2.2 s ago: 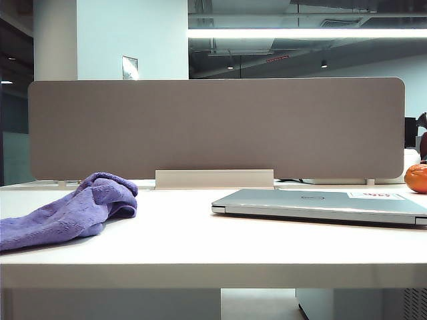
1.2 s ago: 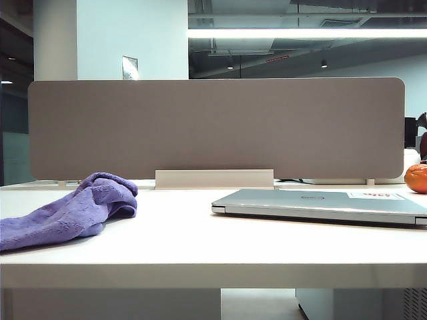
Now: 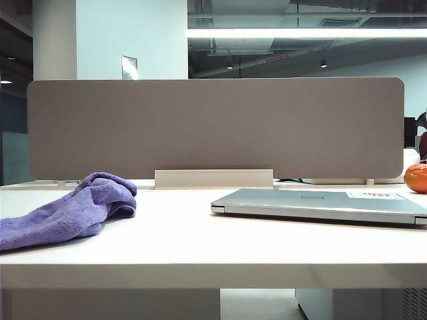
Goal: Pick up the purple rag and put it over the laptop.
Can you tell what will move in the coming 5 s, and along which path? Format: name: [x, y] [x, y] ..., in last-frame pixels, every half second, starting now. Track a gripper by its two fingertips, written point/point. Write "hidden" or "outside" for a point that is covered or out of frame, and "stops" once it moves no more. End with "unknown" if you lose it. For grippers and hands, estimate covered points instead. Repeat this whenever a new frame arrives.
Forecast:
purple rag: [71, 213] [71, 213] [71, 213] [71, 213] [71, 213] [71, 214] [80, 212] [117, 200] [181, 139] [231, 123] [275, 143]
robot's left gripper: outside outside [21, 97]/[23, 96] [94, 132]/[96, 131] [112, 177]/[128, 174] [81, 189]/[127, 187] [97, 209]/[106, 209] [141, 171]/[143, 171] [177, 107]/[178, 106] [226, 85]/[228, 84] [283, 98]/[285, 97]

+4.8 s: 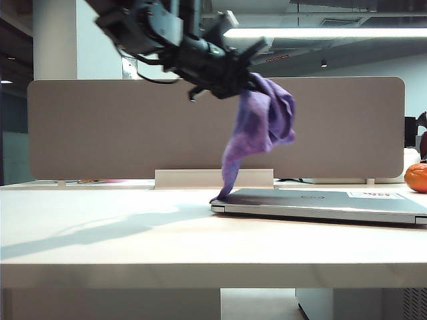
purple rag: [259, 124] [298, 170] [303, 167] [303, 173] [307, 189] [312, 192] stops
robot's left gripper: [256, 87]/[257, 86] [297, 134]/[299, 134] [281, 139]/[309, 129] [270, 130]/[309, 115] [276, 173]/[317, 157] [297, 123]/[307, 116] [254, 92]/[256, 91] [220, 50]/[222, 49] [151, 41]/[153, 40] [83, 41]/[85, 40] [25, 51]/[27, 50]

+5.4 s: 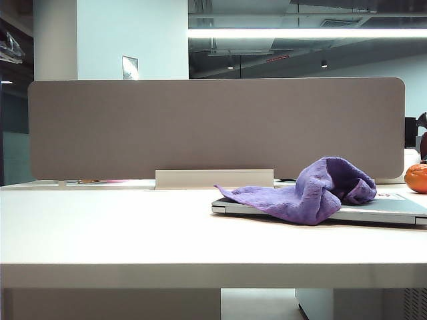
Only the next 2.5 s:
robot's left gripper: [18, 59]/[20, 58] outside outside outside outside outside

